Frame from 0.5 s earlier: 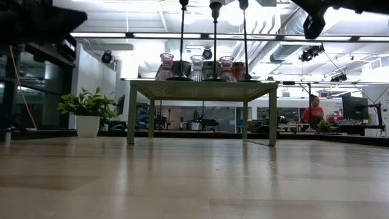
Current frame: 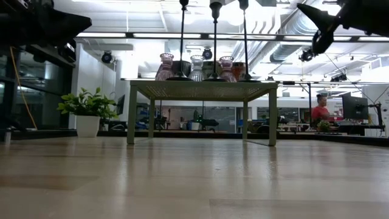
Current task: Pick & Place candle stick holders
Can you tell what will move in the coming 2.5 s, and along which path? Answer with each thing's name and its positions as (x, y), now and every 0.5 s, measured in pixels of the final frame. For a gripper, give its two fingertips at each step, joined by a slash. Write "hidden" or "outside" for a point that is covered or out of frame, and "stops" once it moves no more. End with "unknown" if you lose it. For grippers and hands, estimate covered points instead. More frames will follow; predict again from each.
robot's left gripper: (89, 25)/(89, 25) (91, 26)/(91, 26) (92, 31)/(92, 31) (92, 36)/(92, 36) (91, 47)/(91, 47) (91, 47)/(91, 47)
robot's right gripper: outside/(296, 3) (315, 8)/(306, 23) (321, 37)/(311, 52) (319, 41)/(310, 56) stops

